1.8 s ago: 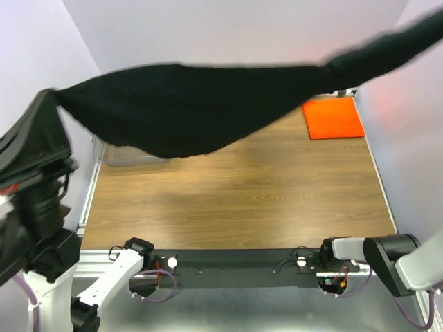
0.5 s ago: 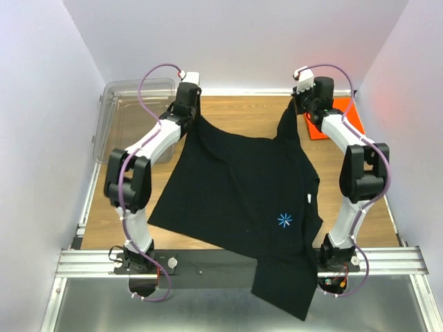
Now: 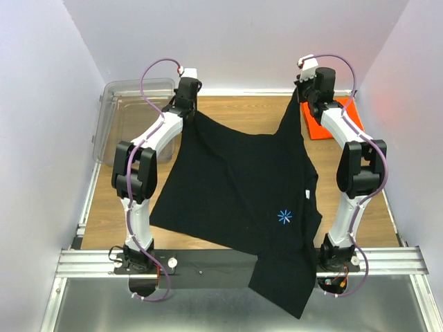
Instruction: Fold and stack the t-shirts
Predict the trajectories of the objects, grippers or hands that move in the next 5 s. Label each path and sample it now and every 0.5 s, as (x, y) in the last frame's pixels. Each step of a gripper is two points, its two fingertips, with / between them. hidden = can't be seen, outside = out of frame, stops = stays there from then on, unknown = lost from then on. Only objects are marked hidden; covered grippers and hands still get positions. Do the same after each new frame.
robot's left gripper: (186, 105)/(186, 105) (185, 108)/(185, 108) (183, 107)/(183, 107) (185, 105)/(185, 105) (185, 108)/(185, 108) (185, 107)/(185, 107) (183, 108)/(183, 108) (183, 112)/(183, 112) (183, 108)/(183, 108) (185, 114)/(185, 114) (185, 114)/(185, 114)
robot's right gripper: (297, 89)/(297, 89) (299, 82)/(299, 82) (291, 96)/(308, 91) (314, 149)/(328, 147) (310, 163)/(314, 163) (330, 156)/(330, 156) (335, 172)/(335, 172) (330, 179)/(330, 179) (331, 184)/(331, 184) (331, 196)/(340, 190) (317, 152)/(324, 152)

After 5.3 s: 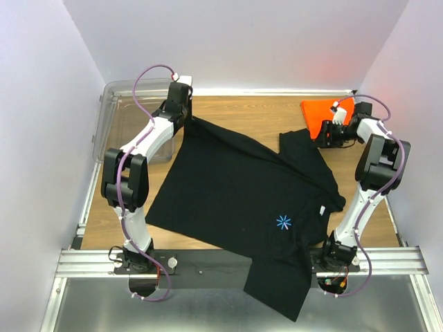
black t-shirt: (250, 203) (250, 203) (250, 203) (251, 203) (251, 203) (251, 203) (251, 197) (253, 188) (284, 100) (284, 138) (273, 169)
robot's left gripper: (185, 115)/(185, 115) (185, 115)/(185, 115) (185, 115)/(185, 115) (185, 116)/(185, 116) (185, 117)/(185, 117) (185, 117)/(185, 117) (185, 117)/(185, 117) (182, 106)/(182, 106) (141, 50)/(141, 50) (112, 51)/(112, 51) (181, 87)/(181, 87)
robot's right gripper: (312, 146)/(320, 147) (303, 143)/(310, 143) (300, 142)/(306, 141) (295, 134)/(301, 134) (296, 127)/(303, 127) (298, 128)/(301, 127) (300, 125)/(300, 125) (318, 83)/(318, 83) outside outside (351, 60)/(351, 60)

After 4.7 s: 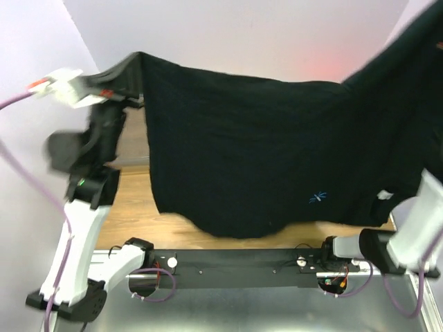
black t-shirt: (298, 144) (256, 185) (255, 165) (257, 161) (256, 163) (255, 165) (253, 168) (252, 172) (251, 174) stops
robot's left gripper: (138, 51)/(138, 51) (186, 103)/(186, 103) (188, 96)/(188, 96) (188, 90)/(188, 90) (187, 93)/(187, 93) (184, 98)/(184, 98) (184, 99)/(184, 99) (180, 102)/(180, 102) (177, 103)/(177, 103) (176, 106)/(176, 106) (175, 106)/(175, 106)
robot's right gripper: outside (330, 92)/(330, 92) (320, 93)/(320, 93) (324, 79)/(324, 79) (320, 91)/(320, 91) (319, 102)/(319, 102) (316, 118)/(316, 118) (321, 127)/(321, 127) (322, 133)/(322, 133) (322, 136)/(322, 136) (321, 137)/(321, 137)

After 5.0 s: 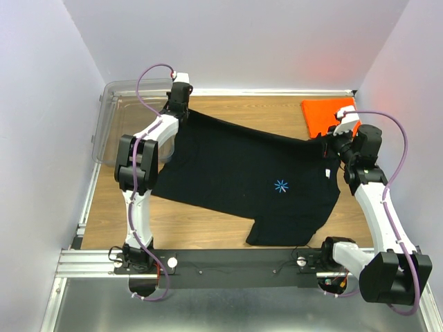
robot's left gripper: (175, 106)/(175, 106) (171, 107)/(176, 107) (164, 96)/(176, 95) (160, 82)/(174, 80) (158, 88)/(174, 85) (158, 97)/(173, 96) (158, 106)/(174, 105) (156, 110)/(172, 110) (150, 124)/(167, 124) stops
robot's right gripper: (321, 137)/(321, 137) (321, 137)/(321, 137) (318, 142)/(318, 142) (316, 152)/(316, 152) (312, 159)/(312, 159) (308, 165)/(308, 165) (307, 167)/(307, 167) (300, 185)/(307, 173) (294, 164)/(303, 161) (290, 158)/(297, 158) (291, 159)/(292, 159)

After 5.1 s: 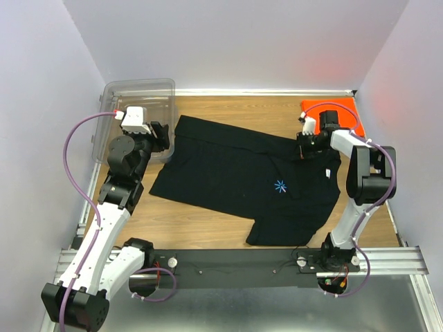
robot's right gripper: (291, 159)/(291, 159) (266, 176)/(269, 175) (270, 170)/(275, 165) (267, 173)/(274, 165) (273, 169)/(275, 168) (265, 169)/(265, 169) (258, 166)/(267, 158) (329, 151)/(340, 152) (331, 152)/(340, 156) (338, 153)/(342, 155) (348, 155)/(352, 157)

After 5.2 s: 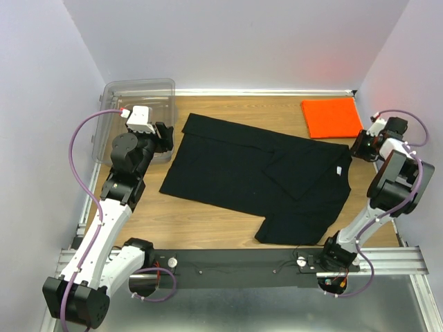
black t-shirt: (260, 175) (260, 175) (260, 175) (263, 175) (265, 175) stops
robot's left gripper: (155, 125)/(172, 126) (155, 125)/(172, 126) (155, 125)/(172, 126) (156, 125)/(173, 127) (160, 126)/(176, 128) (167, 150)/(181, 146) (165, 192)/(173, 185) (165, 186)/(167, 184) (168, 172)/(168, 172) (175, 166)/(175, 166) (176, 163)/(176, 163)
robot's right gripper: (347, 153)/(352, 155) (343, 145)/(346, 148) (344, 147)/(344, 147) (352, 149)/(352, 149) (353, 151)/(362, 154) (328, 155)/(344, 147) (274, 203)/(271, 186) (278, 212)/(273, 194) (279, 231)/(270, 217) (280, 244)/(274, 235) (275, 237)/(275, 237)

